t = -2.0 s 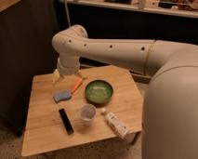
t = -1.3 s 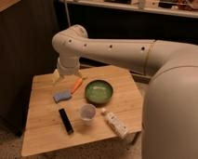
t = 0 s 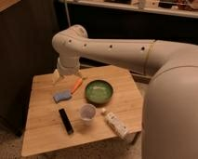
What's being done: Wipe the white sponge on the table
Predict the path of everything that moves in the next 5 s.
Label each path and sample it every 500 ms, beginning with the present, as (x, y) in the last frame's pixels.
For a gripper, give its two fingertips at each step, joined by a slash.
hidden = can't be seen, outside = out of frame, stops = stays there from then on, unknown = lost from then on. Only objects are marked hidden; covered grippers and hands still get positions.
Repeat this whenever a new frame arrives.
robot's right gripper: (55, 83)/(78, 75) (55, 83)/(78, 75) (54, 77)/(74, 66) (49, 77)/(61, 62) (48, 77)/(59, 62) (48, 78)/(58, 62) (45, 88)/(53, 73) (45, 97)/(53, 82) (50, 100)/(57, 85) (51, 103)/(57, 88) (54, 103)/(58, 93)

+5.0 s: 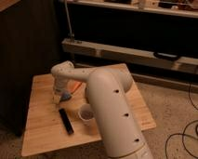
blue-grey sponge: (62, 97) (62, 98) (62, 99) (62, 99) (62, 101) (52, 102) (44, 105) (43, 111) (52, 112) (65, 109) (67, 100)
black box with white stripes: (66, 121) (66, 121) (66, 121) (66, 121) (66, 121) (66, 121) (66, 121) (66, 121) (70, 122) (75, 124) (75, 124)
robot's right gripper: (54, 103)/(58, 93) (55, 103)/(59, 94) (55, 103)/(59, 94) (56, 101)/(58, 96) (53, 101)/(55, 96) (41, 102)/(42, 97) (36, 107)/(37, 102) (35, 114)/(36, 109) (50, 110)/(51, 106) (60, 107)/(62, 103) (60, 97)/(62, 93)

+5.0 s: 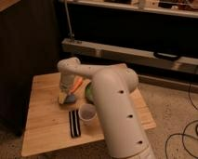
blue-grey sponge: (67, 100) (60, 94) (50, 97) (45, 104) (49, 110) (57, 108) (68, 101) (68, 94) (57, 89) (51, 93) (50, 101)
robot's right gripper: (60, 97)/(62, 93) (52, 93)/(54, 89) (42, 98)/(44, 94) (39, 105)/(41, 100) (42, 110)/(44, 105) (53, 107)/(54, 102) (65, 99)/(67, 95) (62, 91)/(63, 87) (48, 87)/(49, 83) (40, 94)/(41, 90) (40, 104)/(42, 99)

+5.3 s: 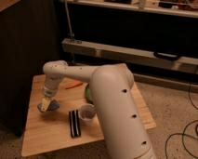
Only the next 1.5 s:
blue-grey sponge: (49, 106) (56, 103) (63, 100) (68, 97)
robot's right gripper: (43, 107)/(45, 102) (52, 108)/(53, 104) (62, 99)/(64, 95) (61, 95)/(63, 91)

